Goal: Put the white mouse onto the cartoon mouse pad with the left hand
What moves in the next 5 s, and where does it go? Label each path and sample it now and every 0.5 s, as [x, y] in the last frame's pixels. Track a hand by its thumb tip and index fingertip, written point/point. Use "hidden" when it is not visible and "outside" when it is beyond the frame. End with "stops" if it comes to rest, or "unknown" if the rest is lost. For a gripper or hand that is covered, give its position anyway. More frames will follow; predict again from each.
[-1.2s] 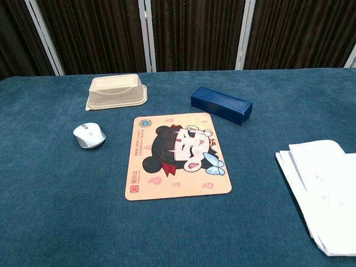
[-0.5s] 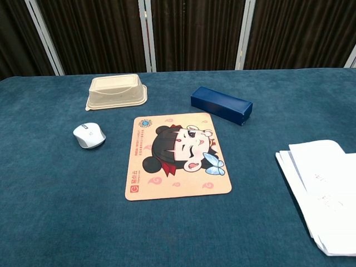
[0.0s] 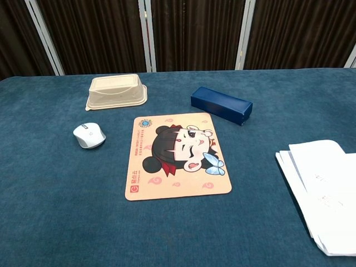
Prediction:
white computer mouse: [90, 136] [90, 136] [90, 136] [90, 136] [90, 136] [90, 136] [88, 137] [99, 130] [130, 129] [164, 130] [178, 140]
left robot hand: outside [0, 97]/[7, 67] [12, 108]/[36, 78] [41, 124]/[76, 98] [63, 133]/[97, 111] [77, 139]/[110, 118] [76, 144]/[102, 129] [87, 138]/[112, 124] [117, 135]/[143, 124] [151, 134]/[178, 126] [164, 145]/[195, 134]

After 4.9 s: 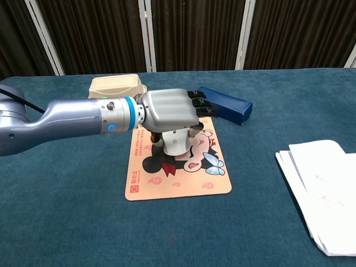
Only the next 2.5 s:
white computer mouse: [176, 140] [187, 141] stops
left robot hand: [162, 144]/[189, 135] [171, 146]/[221, 130] [155, 127]/[210, 101] [60, 94]/[102, 43] [0, 78]/[13, 25] outside

